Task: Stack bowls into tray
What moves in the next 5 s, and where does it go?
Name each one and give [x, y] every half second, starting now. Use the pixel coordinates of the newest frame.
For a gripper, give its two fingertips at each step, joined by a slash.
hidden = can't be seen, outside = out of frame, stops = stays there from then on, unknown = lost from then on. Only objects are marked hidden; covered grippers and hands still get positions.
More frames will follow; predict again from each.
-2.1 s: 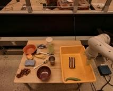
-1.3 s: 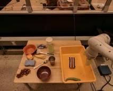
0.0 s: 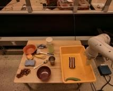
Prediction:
robot's right gripper: [86, 65]/[84, 54] [86, 65]/[84, 54] [82, 62]/[78, 51] [68, 61]/[63, 50] [57, 67]/[51, 57] [57, 76]/[48, 67] [57, 76]/[48, 67] [54, 76]/[44, 68] [51, 76]/[42, 70] [50, 79]/[41, 73] [49, 82]/[40, 76]

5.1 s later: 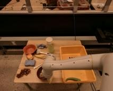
dark purple bowl: [44, 73] [41, 74] [37, 75] [36, 71] [33, 60] [28, 50] [22, 43] [20, 43] [26, 44] [28, 44] [29, 44]
robot's right gripper: [49, 82]/[40, 76] [45, 80]/[42, 78] [42, 79]/[42, 79] [41, 76]/[41, 75] [40, 63]/[39, 63] [36, 51]/[36, 50] [27, 46]/[27, 46] [26, 46]/[25, 45] [30, 46]/[29, 46] [35, 48]/[34, 47] [37, 48]/[31, 43]

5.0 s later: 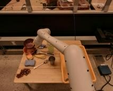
dark purple bowl: [29, 44] [30, 50] [30, 50] [30, 50] [30, 50] [30, 50] [30, 49] [30, 49] [29, 49] stops
robot's right gripper: [37, 48]/[31, 43] [36, 50]/[27, 44] [36, 51]/[26, 45] [36, 52]/[27, 46] [35, 53]/[26, 46] [33, 54]/[25, 48] [33, 55]/[25, 49] [32, 54]/[28, 50] [32, 53]/[29, 51] [31, 52]/[31, 51] [32, 51]/[32, 51]

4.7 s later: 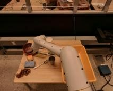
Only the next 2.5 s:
dark purple bowl: [29, 48] [29, 47] [35, 43] [42, 39] [54, 41] [67, 47]
orange bowl: [29, 49] [29, 49] [35, 44] [41, 40] [52, 41] [65, 47]
robot's right gripper: [31, 52]/[31, 51] [32, 51]/[32, 51] [35, 47]/[35, 46] [44, 44]/[44, 43] [56, 46]/[55, 45] [68, 51]/[68, 50]

